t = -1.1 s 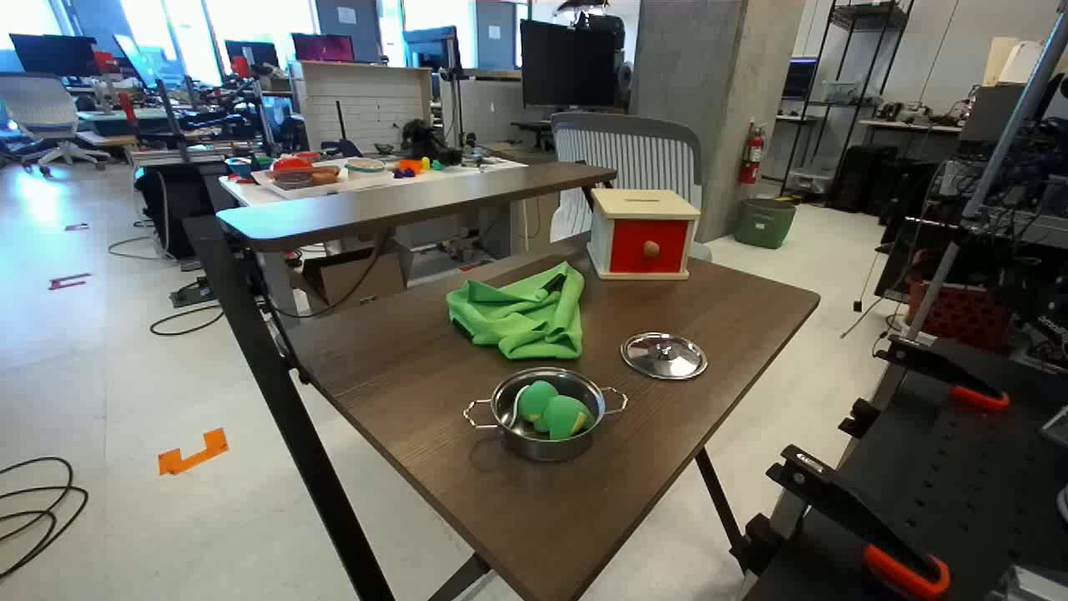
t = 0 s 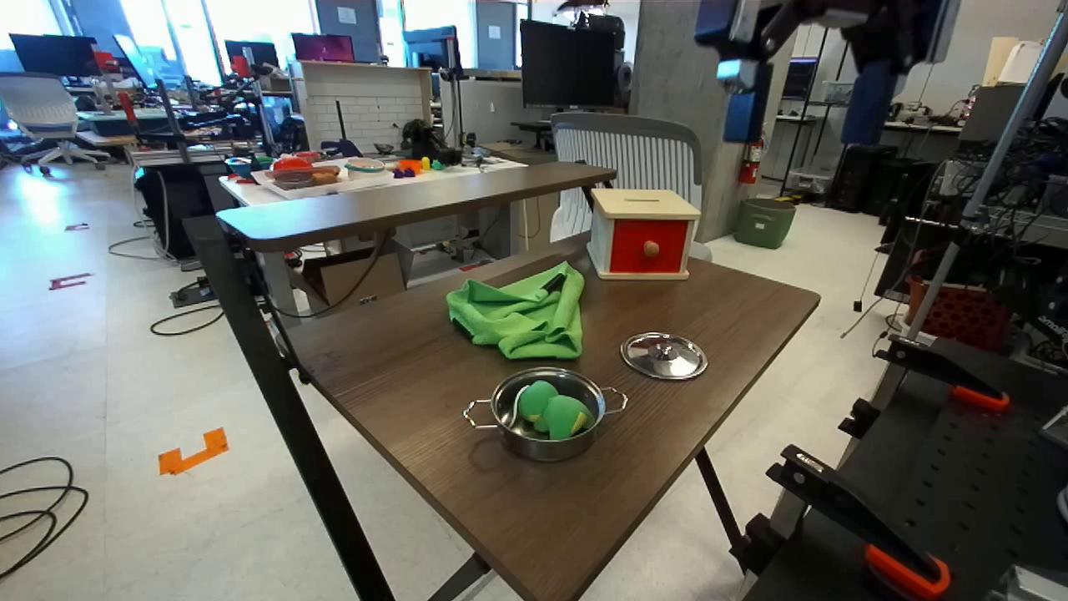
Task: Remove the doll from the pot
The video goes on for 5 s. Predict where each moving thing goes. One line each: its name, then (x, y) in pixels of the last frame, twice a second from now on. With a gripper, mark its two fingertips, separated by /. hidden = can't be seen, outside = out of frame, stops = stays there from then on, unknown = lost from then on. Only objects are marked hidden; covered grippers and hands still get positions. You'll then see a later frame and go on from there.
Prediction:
green plush doll: (552, 411) (552, 411) (552, 411) (552, 411) (552, 411) (552, 411) (552, 413) (552, 415) (552, 408) (549, 366) (534, 301)
gripper: (855, 141)/(747, 142) (784, 240)/(684, 266) (717, 297)/(621, 323) (648, 323)/(556, 343) (599, 345)/(506, 363) (570, 384)/(500, 401) (562, 401)/(514, 412) (551, 405)/(542, 407) (551, 401)/(545, 402) (551, 343)/(545, 344) (537, 281)/(531, 281)

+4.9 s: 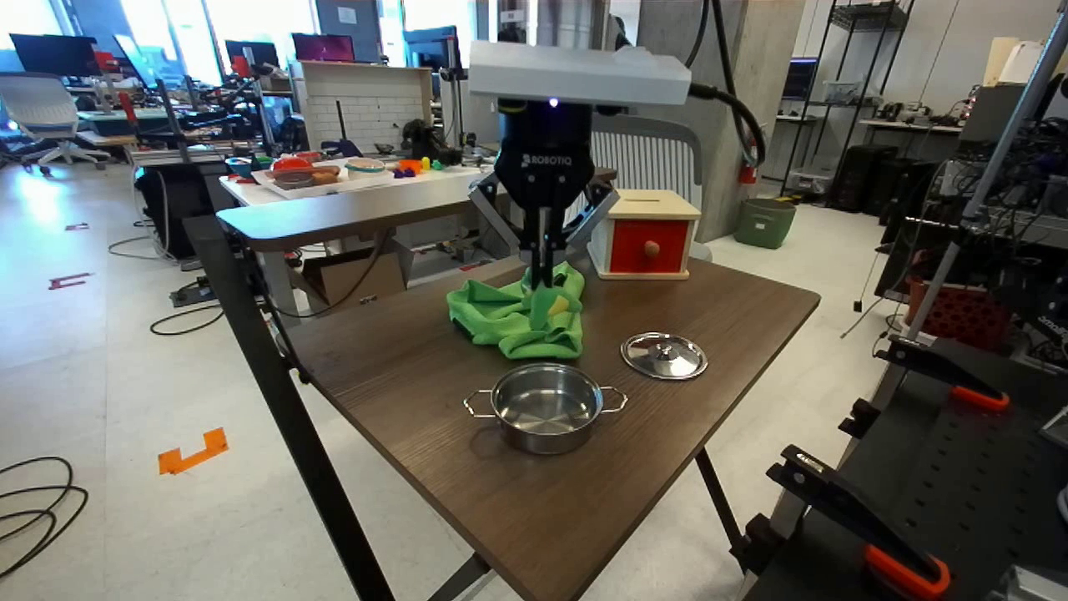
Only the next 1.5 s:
green plush doll: (544, 299) (506, 312) (474, 336) (464, 344)
gripper: (544, 285)/(538, 285) (508, 294)/(502, 294) (475, 327)/(469, 328) (481, 319)/(434, 319)

